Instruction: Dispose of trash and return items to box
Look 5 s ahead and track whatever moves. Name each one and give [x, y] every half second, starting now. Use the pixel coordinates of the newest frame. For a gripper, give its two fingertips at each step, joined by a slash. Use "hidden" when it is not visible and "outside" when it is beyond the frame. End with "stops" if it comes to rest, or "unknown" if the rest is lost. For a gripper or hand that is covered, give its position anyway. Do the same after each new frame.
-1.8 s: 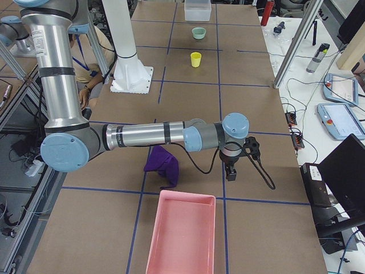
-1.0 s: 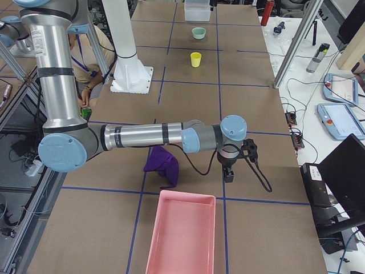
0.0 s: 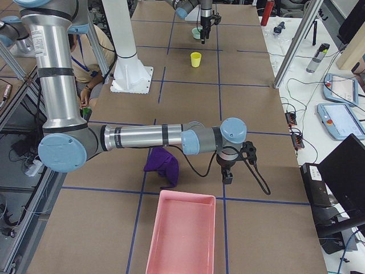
yellow cup: [196, 59] [196, 59] [196, 59] [197, 58] [202, 49] [208, 41] [212, 35] hidden hidden [203, 2] [201, 6]
robot's left gripper: [206, 42]/[202, 46] [202, 48]/[199, 53] [199, 52]/[196, 57] [198, 54]/[195, 59] [196, 58]/[196, 59] [201, 51]/[201, 52] [214, 24]/[214, 25] outside outside [201, 2]/[201, 2] [199, 9]/[199, 9]

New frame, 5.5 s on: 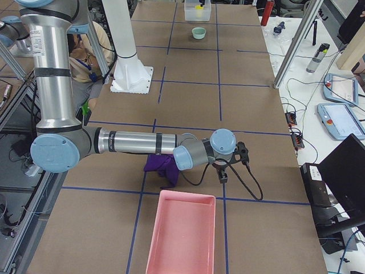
purple cloth: [163, 166] [163, 166] [163, 166] [163, 166] [163, 166] [166, 159] [181, 156] [194, 183] [206, 209] [202, 220] [197, 230]
robot's left gripper: [202, 7]/[201, 9] outside/[207, 1] outside outside outside [212, 6]/[212, 8] [211, 15]/[211, 17] [211, 18]/[211, 21] stops
robot's right gripper: [217, 159]/[221, 178] [212, 143]/[212, 162] [192, 139]/[187, 155] [178, 149]/[173, 164] [172, 159]/[169, 168] [172, 153]/[172, 153] [186, 140]/[185, 141] [210, 160]/[210, 161] [214, 199]/[214, 200] [208, 225]/[208, 225] [200, 222]/[200, 237]

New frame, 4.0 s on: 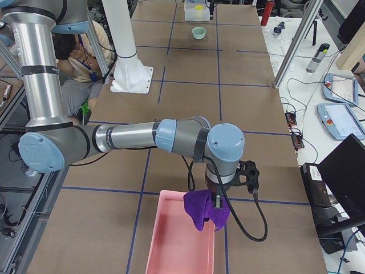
purple cloth: [206, 209] [202, 219] [198, 229] [193, 239] stops
pale green bowl: [198, 33] [198, 33] [198, 33] [198, 33] [198, 33] [198, 33] [199, 32] [199, 27] [200, 22] [200, 18] hidden
robot's left gripper: [211, 19]/[210, 22] [211, 20]/[210, 22] [211, 20]/[210, 22] [211, 22]/[210, 26] [207, 24]/[205, 28] [200, 26]/[198, 30] [197, 30]/[195, 34] [197, 33]/[196, 34] [198, 31]/[198, 31] [202, 17]/[202, 17] [205, 0]/[204, 0]
robot's right gripper: [215, 198]/[215, 199] [208, 224]/[208, 224] [200, 223]/[200, 237] [208, 201]/[209, 225] [216, 172]/[217, 193] [217, 162]/[218, 182] [217, 161]/[217, 180] [215, 161]/[216, 181] [215, 161]/[216, 181] [215, 159]/[216, 179] [212, 155]/[213, 175]

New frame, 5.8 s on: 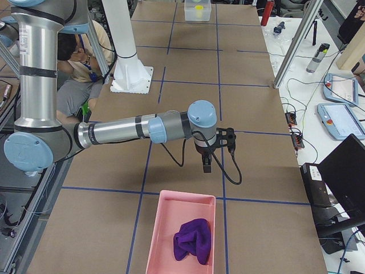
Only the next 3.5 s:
robot's left gripper: outside outside outside outside [211, 0]/[209, 5] outside/[203, 4] outside outside
robot's right gripper: [207, 150]/[208, 170] [206, 151]/[207, 170] [206, 148]/[206, 167] [214, 146]/[215, 165] [219, 153]/[220, 171] [215, 160]/[218, 180] [213, 161]/[216, 181] [216, 159]/[219, 178]

